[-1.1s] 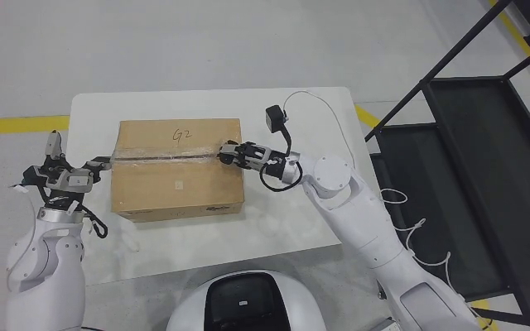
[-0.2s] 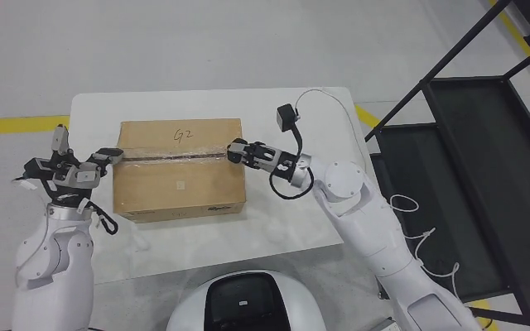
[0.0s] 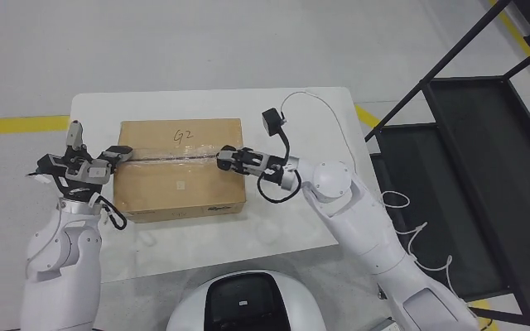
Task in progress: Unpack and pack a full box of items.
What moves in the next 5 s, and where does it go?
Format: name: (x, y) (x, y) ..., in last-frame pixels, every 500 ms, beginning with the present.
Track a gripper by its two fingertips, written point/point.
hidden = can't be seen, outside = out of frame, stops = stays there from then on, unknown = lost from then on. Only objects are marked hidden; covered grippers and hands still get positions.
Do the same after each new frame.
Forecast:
robot's left gripper: (125, 142)/(72, 123) (141, 149)/(96, 128) (102, 148)/(32, 134) (82, 151)/(4, 140) (69, 154)/outside stops
robot's right gripper: (216, 152)/(216, 152) (184, 157)/(184, 157) (189, 151)/(189, 151) (179, 157)/(179, 157) (125, 157)/(126, 157) (122, 157)/(123, 157) (142, 154)/(143, 154) (171, 154)/(171, 154) (198, 153)/(199, 153) (225, 150)/(226, 150) (220, 148)/(220, 148)

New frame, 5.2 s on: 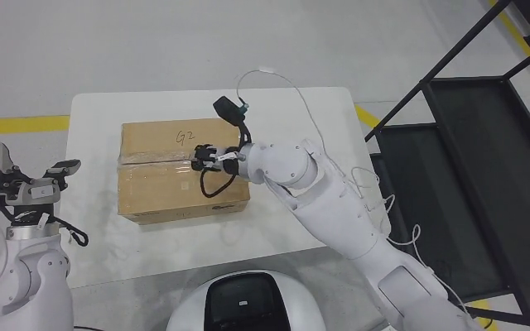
robot's left gripper: (69, 154)/outside (69, 154)/outside (69, 154)/outside (69, 154)/outside (69, 154)/outside (69, 154)/outside (69, 154)/outside (69, 154)/outside (69, 154)/outside (69, 154)/outside (46, 156)/outside
robot's right gripper: (186, 155)/(186, 155) (133, 166)/(134, 166) (132, 165)/(132, 166) (146, 156)/(146, 156) (174, 156)/(174, 156) (205, 153)/(205, 153) (237, 144)/(237, 144) (238, 120)/(238, 120) (251, 113)/(252, 113) (312, 105)/(313, 105) (311, 104)/(336, 104)

